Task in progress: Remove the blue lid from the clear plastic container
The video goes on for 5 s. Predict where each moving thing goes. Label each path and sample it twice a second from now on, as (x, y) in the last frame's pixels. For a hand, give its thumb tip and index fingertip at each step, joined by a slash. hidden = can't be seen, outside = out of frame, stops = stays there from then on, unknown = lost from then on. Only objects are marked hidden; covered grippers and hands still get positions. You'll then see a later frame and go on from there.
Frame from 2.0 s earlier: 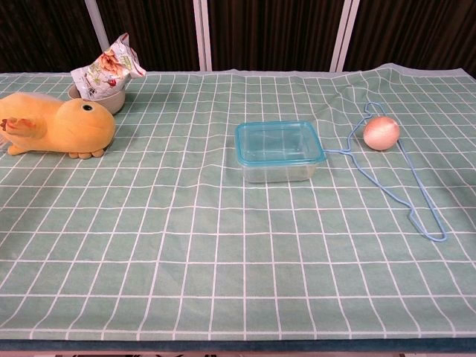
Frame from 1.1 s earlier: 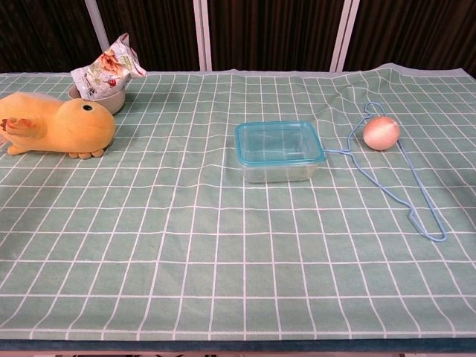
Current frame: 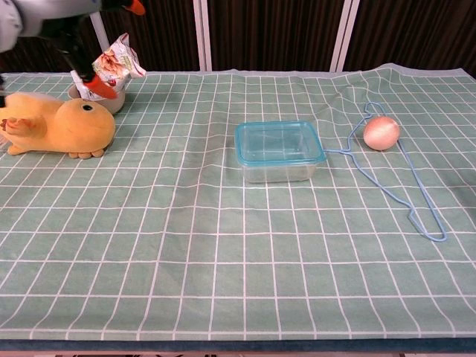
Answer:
blue plastic lid: (279, 143) (279, 143) (279, 143) (279, 143) (283, 142) (266, 147) (236, 162) (231, 169) (236, 174) (242, 182) (245, 185)
clear plastic container: (278, 153) (278, 153) (278, 153) (278, 153) (283, 152) (265, 157) (236, 173) (231, 181) (235, 185) (242, 193) (244, 196)
left robot hand: (114, 96)/(142, 12) (210, 142)/(223, 74) (250, 162)/(261, 96) (266, 179)/(275, 117) (277, 181)/(282, 118) (252, 185)/(273, 123) (216, 199)/(257, 140) (208, 206)/(255, 147) (211, 211)/(260, 151) (217, 218)/(267, 159) (220, 221)/(269, 162)
right robot hand: outside outside outside outside outside outside outside (420, 235)/(399, 139) (316, 251)/(299, 150) (278, 235)/(272, 136) (269, 224)/(271, 126)

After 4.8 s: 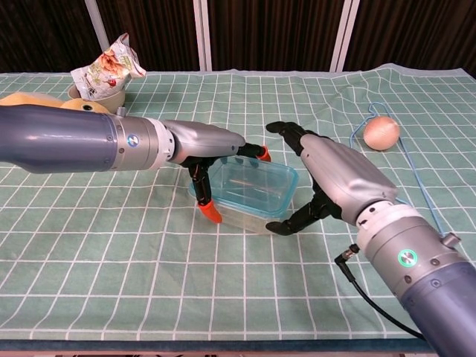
blue plastic lid: (245, 184) (245, 185) (247, 185) (247, 181) (248, 176) (258, 177) (256, 176) (254, 178) (252, 177) stops
clear plastic container: (244, 196) (245, 196) (246, 196) (246, 196) (248, 194) (259, 196) (257, 195) (255, 196) (252, 194) (250, 191) (251, 189)
left robot hand: (220, 221)/(269, 161) (221, 222)/(270, 162) (222, 222)/(271, 162) (222, 221)/(271, 161) (223, 219)/(272, 161) (235, 221)/(282, 164) (233, 219)/(280, 162) (230, 219)/(278, 162) (224, 218)/(275, 158) (218, 217)/(271, 154) (216, 216)/(269, 150)
right robot hand: (267, 226)/(267, 127) (271, 222)/(277, 125) (272, 220)/(281, 123) (269, 213)/(282, 116) (269, 202)/(288, 103) (271, 204)/(292, 103) (268, 203)/(280, 122) (269, 206)/(279, 153) (267, 207)/(282, 178) (265, 206)/(283, 187) (261, 203)/(272, 175)

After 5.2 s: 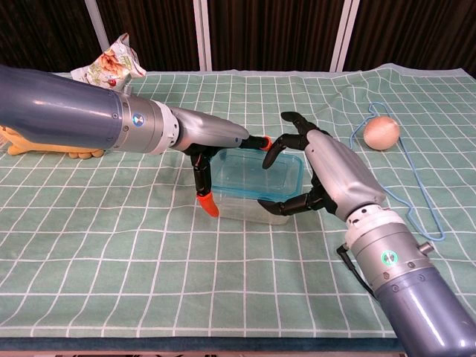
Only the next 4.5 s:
blue plastic lid: (254, 174) (255, 174) (254, 173) (264, 169) (257, 147) (286, 96) (363, 94) (394, 153) (391, 165) (389, 172)
clear plastic container: (253, 188) (254, 187) (257, 186) (265, 195) stops
left robot hand: (217, 215)/(269, 150) (215, 214)/(271, 150) (207, 216)/(269, 164) (214, 197)/(276, 137) (218, 160)/(277, 93) (201, 124)/(257, 51) (159, 107)/(212, 26) (105, 92)/(156, 6) outside outside
right robot hand: (259, 201)/(265, 167) (254, 199)/(262, 169) (261, 196)/(273, 175) (277, 174)/(280, 170) (266, 155)/(269, 151) (299, 97)/(300, 93) (379, 83)/(383, 55) (422, 105)/(424, 43) outside outside

